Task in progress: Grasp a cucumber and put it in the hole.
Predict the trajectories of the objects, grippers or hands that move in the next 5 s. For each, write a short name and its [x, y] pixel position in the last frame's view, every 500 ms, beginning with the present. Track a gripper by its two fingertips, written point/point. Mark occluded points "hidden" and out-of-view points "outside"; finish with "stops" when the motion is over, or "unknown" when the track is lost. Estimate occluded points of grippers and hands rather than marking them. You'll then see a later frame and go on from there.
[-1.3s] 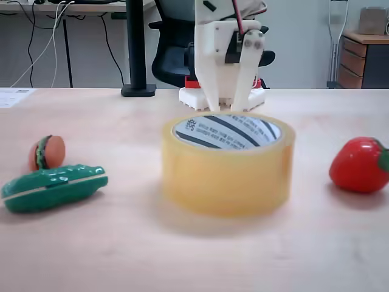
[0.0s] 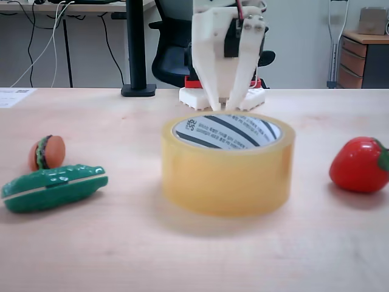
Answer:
white robot gripper: [217, 110]/[229, 110] [210, 84]/[221, 82] [203, 58]/[213, 54] [185, 42]/[198, 38] [139, 89]/[173, 90] [88, 132]/[127, 134] [65, 160]/[103, 167] [64, 184]/[106, 199] [38, 193]/[73, 217] [31, 195]/[60, 220] [37, 193]/[62, 215]

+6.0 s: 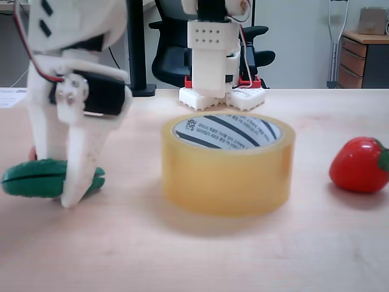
green toy cucumber: [53, 179] [63, 131] [89, 80] [190, 36] [248, 54] [250, 123] [243, 148] [236, 160] [231, 169] stops
white robot gripper: [55, 197]/[69, 207] [64, 151]/[81, 156] [90, 103]/[111, 106] [188, 63]/[216, 65] [240, 71]/[270, 75] [217, 90]/[292, 87] [212, 89]/[276, 86] [213, 83]/[252, 81] [215, 79]/[232, 78] [215, 88]/[230, 87] [215, 97]/[227, 96]

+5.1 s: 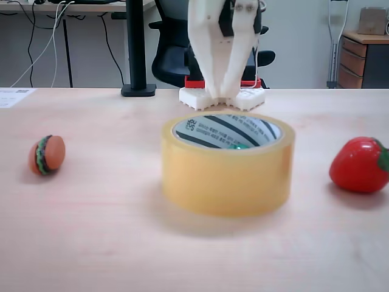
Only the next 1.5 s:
white robot gripper: [215, 99]/[227, 98] [213, 109]/[229, 109] [213, 113]/[230, 113] [213, 113]/[230, 113]

